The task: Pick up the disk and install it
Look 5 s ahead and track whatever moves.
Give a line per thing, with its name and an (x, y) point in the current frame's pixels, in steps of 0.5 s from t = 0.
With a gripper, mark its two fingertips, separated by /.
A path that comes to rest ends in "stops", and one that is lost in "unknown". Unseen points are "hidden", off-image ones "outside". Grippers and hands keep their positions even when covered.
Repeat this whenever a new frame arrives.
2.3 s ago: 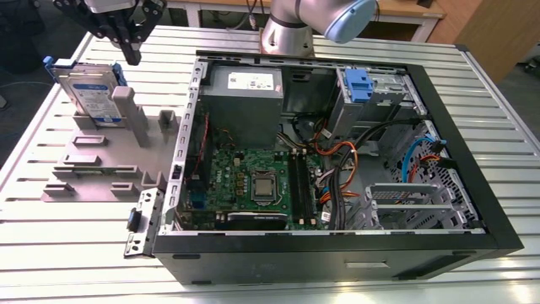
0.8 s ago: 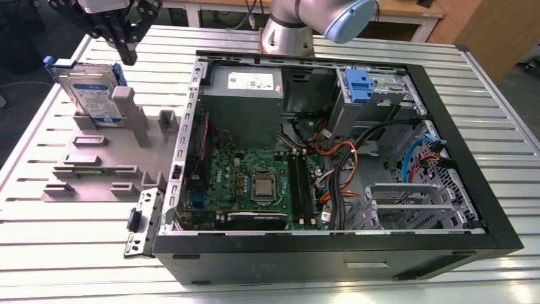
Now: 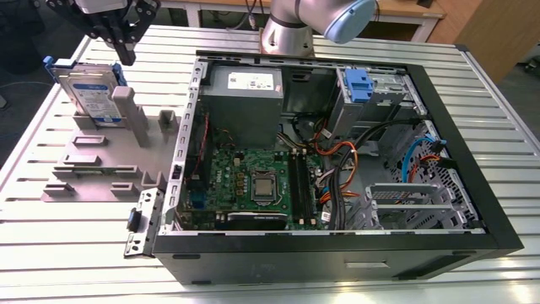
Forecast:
gripper: (134, 63)/(133, 63) (132, 63)/(132, 63) (130, 63)/(130, 63) (123, 63)/(123, 63) (114, 62)/(114, 62) (111, 59)/(110, 59) (108, 57)/(107, 57) (100, 57)/(100, 57) (99, 57)/(99, 57) (96, 54)/(96, 53) (86, 51)/(85, 51)

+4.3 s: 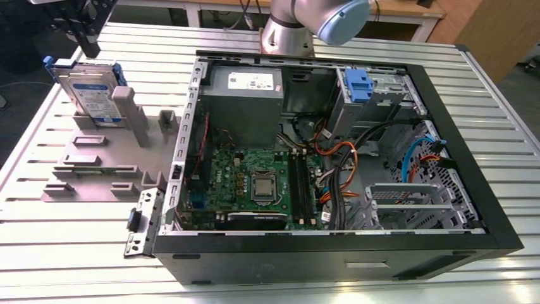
gripper: (98, 56)/(98, 56) (90, 51)/(90, 51) (78, 51)/(78, 51) (65, 51)/(65, 51) (60, 51)/(60, 51) stops

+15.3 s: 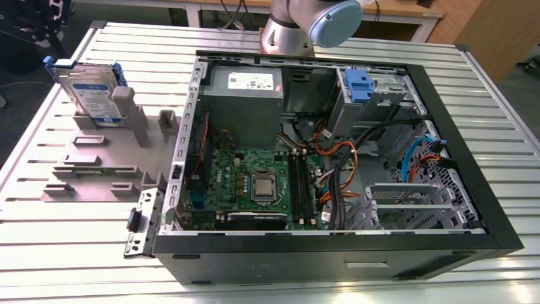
gripper: (62, 57)/(62, 57) (64, 56)/(60, 59) (69, 53)/(56, 64) (70, 54)/(56, 67) (71, 55)/(58, 69) (70, 55)/(58, 69) (69, 55)/(57, 69) (70, 56)/(59, 70) (69, 57)/(58, 71) (70, 58)/(57, 75) (71, 60)/(59, 77)

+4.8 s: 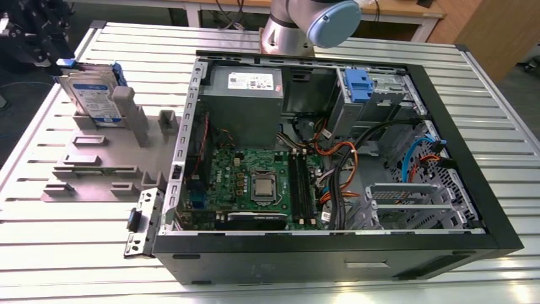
gripper: (70, 59)/(58, 76) (73, 62)/(61, 78) (75, 65)/(64, 81) (75, 68)/(66, 82) (76, 70)/(67, 83) (77, 71)/(68, 85) stops

